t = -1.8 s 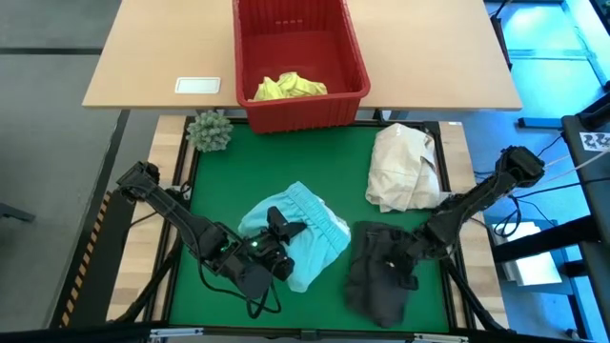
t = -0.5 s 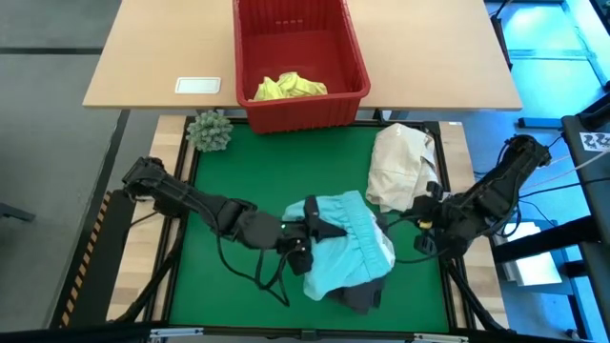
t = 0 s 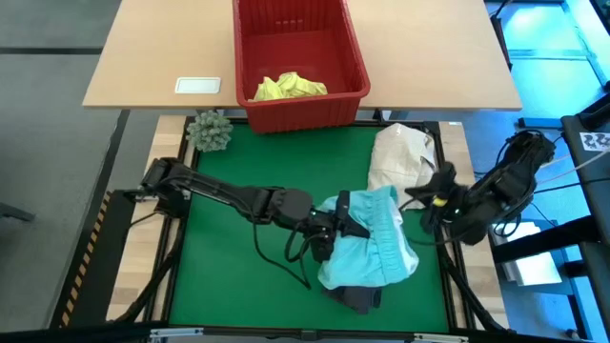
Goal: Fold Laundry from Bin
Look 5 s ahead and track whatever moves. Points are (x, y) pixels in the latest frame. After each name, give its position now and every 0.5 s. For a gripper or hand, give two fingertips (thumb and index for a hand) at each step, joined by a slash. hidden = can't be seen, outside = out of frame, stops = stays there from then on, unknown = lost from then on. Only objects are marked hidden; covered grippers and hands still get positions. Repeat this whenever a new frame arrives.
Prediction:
light blue shorts: (367, 238) (370, 247) (373, 257) (369, 260) (366, 262) (362, 260) (359, 256) (359, 256) (358, 257) (355, 259) (360, 263)
robot's left gripper: (369, 238)/(369, 238) (377, 242)/(377, 242) (381, 250)/(380, 251) (385, 251)/(385, 251) (374, 262)/(370, 266) (369, 256)/(361, 264) (357, 249)/(349, 259) (341, 238)/(332, 250) (312, 231)/(307, 246) (303, 244)/(303, 258) (292, 240)/(292, 246)
robot's right gripper: (405, 192)/(405, 192) (415, 171)/(415, 171) (415, 171)/(415, 171) (408, 180)/(408, 180) (400, 191)/(400, 191) (380, 224)/(380, 224) (365, 245)/(365, 245) (362, 243)/(362, 243) (360, 244)/(360, 244) (341, 263)/(341, 263) (346, 268)/(346, 268)

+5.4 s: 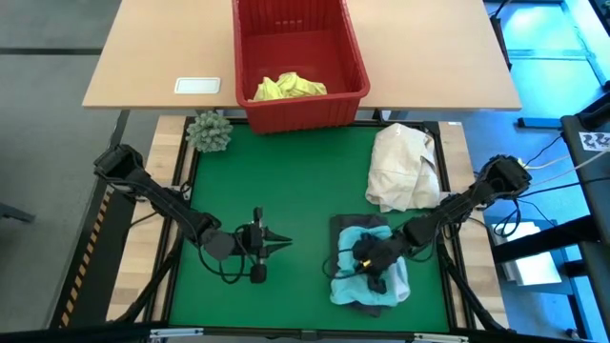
light blue shorts: (369, 266) (393, 262) (392, 264) (396, 267) (402, 264) (410, 268) (417, 273) (423, 276) stops
dark gray folded garment: (362, 264) (380, 258) (380, 258) (381, 258) (391, 259) (399, 262) (406, 265) (413, 267) stops
robot's left gripper: (293, 241)/(293, 244) (292, 246)/(292, 247) (292, 246)/(292, 247) (292, 246)/(292, 247) (292, 248)/(292, 249) (292, 248)/(292, 249) (292, 248)/(292, 249) (291, 236)/(291, 237) (274, 183)/(274, 184) (269, 152)/(269, 153) (273, 155)/(273, 155)
robot's right gripper: (360, 275)/(360, 275) (380, 269)/(380, 269) (359, 264)/(359, 264) (341, 254)/(341, 254) (361, 251)/(361, 251) (381, 264)/(381, 264) (375, 266)/(375, 266) (326, 259)/(326, 259) (299, 227)/(299, 227) (295, 171)/(295, 171) (309, 165)/(309, 165)

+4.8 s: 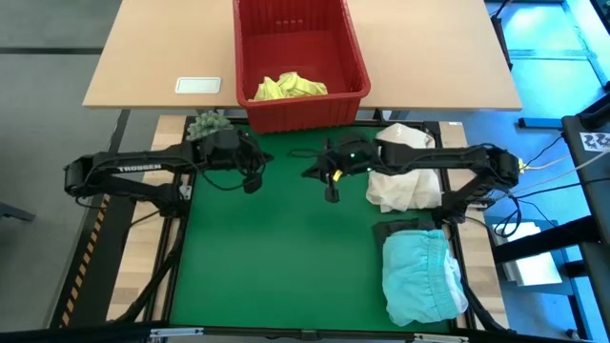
red plastic bin: (299, 59) (299, 59) (299, 59) (299, 59) (299, 59) (299, 60) (296, 67) (301, 78) (307, 83) (309, 86) (311, 87)
yellow garment: (290, 91) (290, 91) (290, 91) (290, 91) (290, 90) (291, 91) (292, 101) (296, 114) (299, 121) (301, 126) (302, 128)
hand on the left: outside outside outside (189, 340)/(185, 325) (199, 339)/(194, 324) (206, 339)/(200, 327) outside outside outside outside outside
hand on the right: outside outside outside outside outside outside outside outside (361, 337)/(366, 317) (341, 325)/(343, 301) (334, 321)/(336, 299)
robot's left gripper: (274, 158)/(274, 159) (267, 138)/(267, 139) (258, 111)/(262, 120) (259, 94)/(264, 107) (261, 97)/(265, 109) (262, 109)/(264, 116) (267, 125)/(268, 129) (271, 142)/(272, 146) (268, 151)/(269, 155) (273, 158)/(273, 163) (273, 161)/(273, 165)
robot's right gripper: (302, 175)/(302, 175) (310, 163)/(310, 163) (311, 135)/(311, 135) (307, 136)/(310, 130) (303, 138)/(312, 123) (303, 138)/(312, 123) (309, 120)/(319, 105) (334, 83)/(347, 68) (316, 101)/(324, 88) (304, 108)/(311, 95) (303, 115)/(307, 102)

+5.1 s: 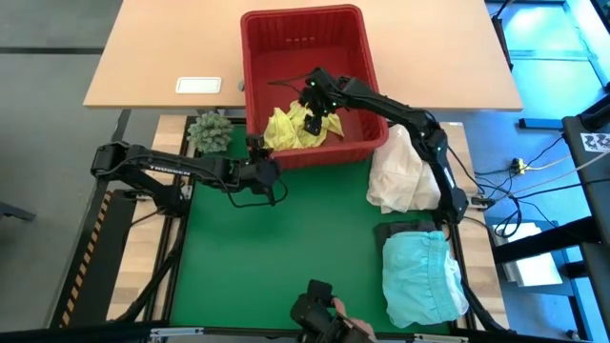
red plastic bin: (311, 87) (312, 91) (313, 96) (313, 96) (315, 94) (322, 84) (315, 75) (308, 66) (305, 62) stops
yellow garment: (302, 128) (305, 133) (308, 139) (299, 130) (304, 112) (316, 113) (310, 134) (304, 154) (297, 163) (297, 161) (296, 157)
hand on the right: (333, 320)/(335, 299) (334, 323)/(337, 305) (335, 327)/(339, 312) (335, 334)/(336, 318) outside outside outside outside outside outside outside
robot's left gripper: (273, 162)/(273, 166) (279, 170)/(279, 174) (279, 169)/(279, 173) (279, 169)/(279, 173) (279, 162)/(279, 166) (277, 140)/(277, 145) (272, 122)/(273, 127) (267, 113)/(268, 118) (265, 107)/(267, 114) (248, 111)/(251, 120) (257, 178)/(255, 187)
robot's right gripper: (303, 122)/(308, 110) (311, 138)/(315, 126) (319, 138)/(319, 137) (309, 97)/(309, 97) (319, 81)/(319, 81) (336, 98)/(336, 98) (325, 153)/(325, 153) (308, 198)/(308, 198) (304, 206)/(304, 206) (302, 200)/(302, 200) (302, 195)/(302, 195)

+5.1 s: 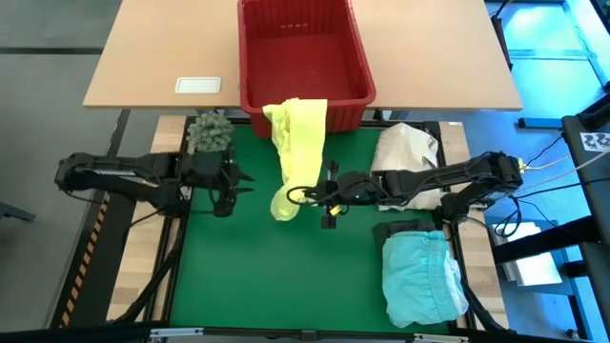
yellow garment: (296, 156) (297, 157) (297, 159) (297, 161) (296, 162) (295, 166) (291, 196) (286, 259) (286, 247) (290, 237) (293, 233)
robot's left gripper: (255, 182)/(255, 190) (247, 208)/(247, 208) (244, 221)/(244, 222) (247, 226)/(247, 227) (254, 230)/(254, 231) (263, 225)/(263, 226) (264, 220)/(264, 224) (266, 218)/(266, 223) (268, 220)/(268, 225) (269, 234)/(268, 239) (281, 239)/(279, 244)
robot's right gripper: (301, 196)/(301, 196) (300, 196)/(300, 196) (293, 200)/(293, 200) (296, 208)/(296, 208) (298, 221)/(298, 221) (297, 217)/(297, 217) (299, 275)/(299, 274) (296, 241)/(296, 241) (309, 206)/(309, 206) (313, 195)/(313, 195) (314, 191)/(314, 190)

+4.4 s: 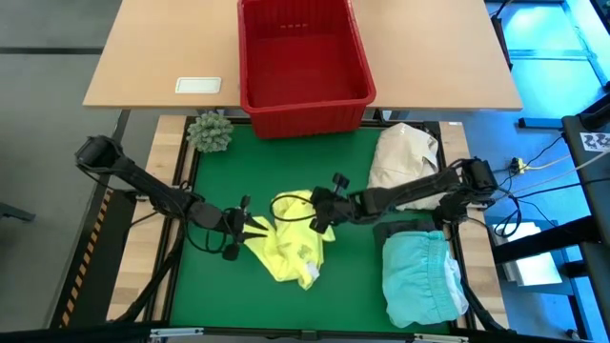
robot's left gripper: (268, 232)/(267, 237) (278, 238)/(277, 242) (282, 243)/(281, 247) (283, 223)/(283, 228) (286, 228)/(284, 236) (287, 220)/(284, 241) stops

